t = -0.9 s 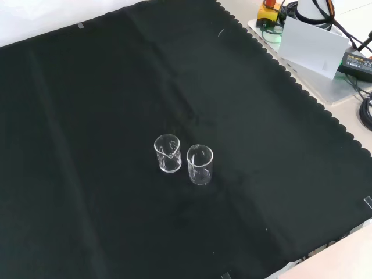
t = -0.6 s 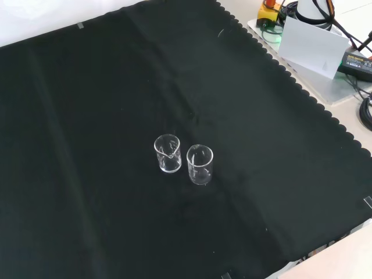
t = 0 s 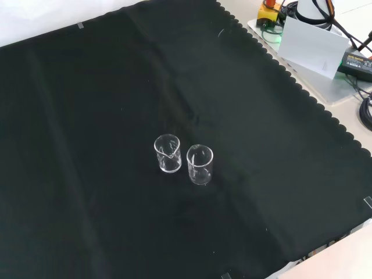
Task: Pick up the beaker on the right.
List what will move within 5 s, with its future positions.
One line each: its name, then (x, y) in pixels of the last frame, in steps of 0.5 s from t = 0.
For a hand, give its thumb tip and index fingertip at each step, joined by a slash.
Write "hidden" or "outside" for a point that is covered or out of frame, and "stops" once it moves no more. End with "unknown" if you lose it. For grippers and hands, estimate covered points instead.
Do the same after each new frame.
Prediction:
white five-fingered robot hand: outside outside outside (183, 35)/(141, 29) (178, 56)/(135, 53) (173, 76)/(129, 78) (166, 96)/(126, 104) (169, 106)/(130, 118) (171, 113)/(133, 127) (174, 117)/(135, 133) (178, 130)/(138, 146)

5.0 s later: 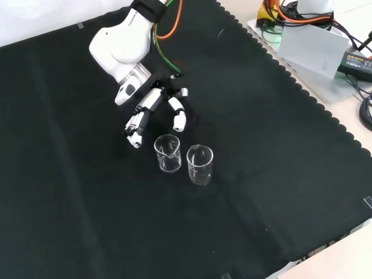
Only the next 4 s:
white five-fingered robot hand: (178, 130)/(138, 146) (180, 133)/(140, 150) (182, 136)/(141, 154) (183, 139)/(144, 157) (185, 141)/(147, 159) (185, 142)/(148, 161) (185, 145)/(148, 163) (188, 151)/(151, 169) (192, 153)/(167, 162)

